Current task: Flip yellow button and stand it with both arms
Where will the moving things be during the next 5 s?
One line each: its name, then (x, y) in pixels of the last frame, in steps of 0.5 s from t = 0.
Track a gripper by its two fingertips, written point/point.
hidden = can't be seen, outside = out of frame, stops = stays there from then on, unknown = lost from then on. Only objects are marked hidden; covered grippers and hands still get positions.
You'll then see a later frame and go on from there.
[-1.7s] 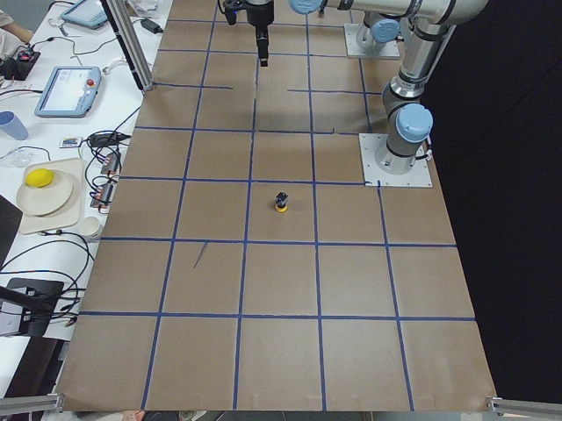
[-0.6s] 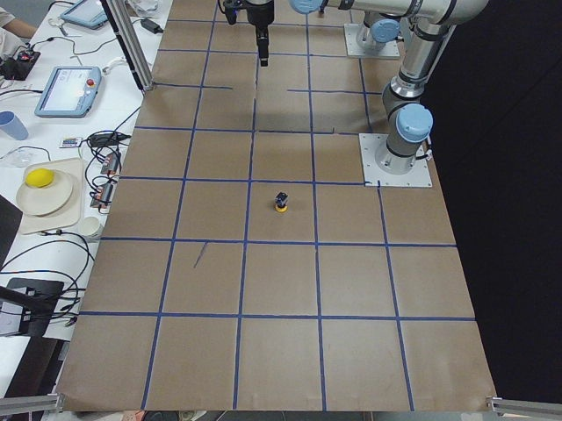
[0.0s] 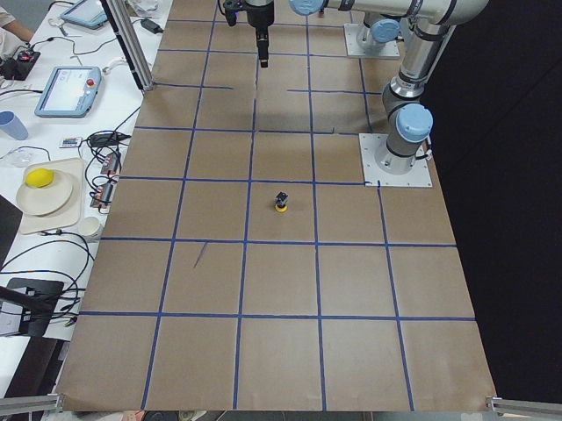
robot's left gripper: (265, 68)/(263, 50) (265, 69)/(263, 51) (267, 84)/(267, 66) (273, 118)/(276, 97) (283, 165)/(290, 142) (282, 194)/(292, 174) (286, 199)/(297, 180) (280, 204)/(291, 185) (277, 207)/(289, 189) (278, 207)/(291, 190) (280, 205)/(288, 196)

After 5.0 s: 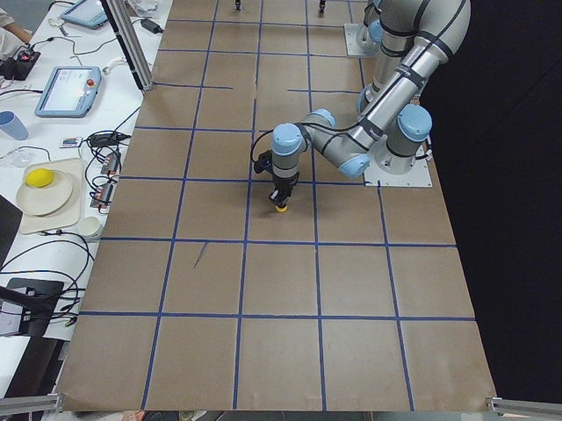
yellow push button with black body: (281, 202) (277, 189) (273, 178) hidden hidden hidden hidden hidden hidden hidden hidden
robot's left gripper: (280, 205)/(288, 195) (275, 200)/(282, 193) (274, 171)/(280, 162) (269, 107)/(273, 96) (261, 50)/(263, 37) (264, 9)/outside outside outside outside stops

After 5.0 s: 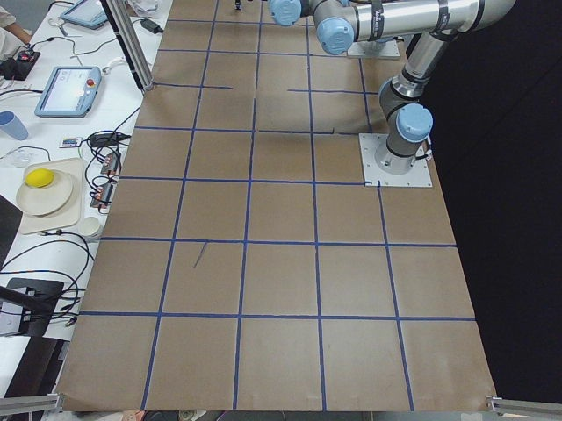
robot's left gripper: outside outside outside outside outside outside (283, 17)/outside (285, 49)/(286, 24) (276, 69)/(277, 50) (266, 73)/(268, 56) (262, 73)/(267, 56)

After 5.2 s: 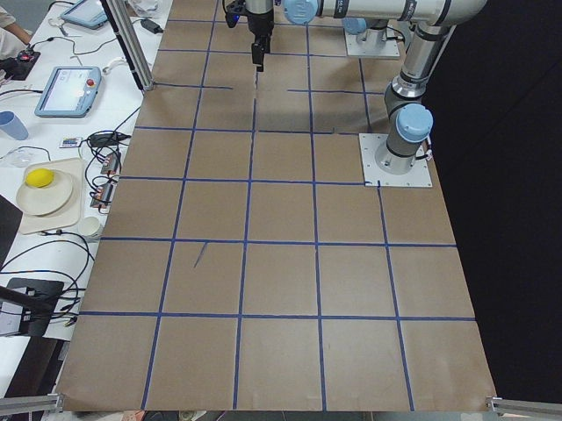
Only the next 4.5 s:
robot's right gripper: outside (282, 2)/(275, 2) (282, 3)/(275, 3) (286, 3)/(271, 3) outside outside outside outside outside outside

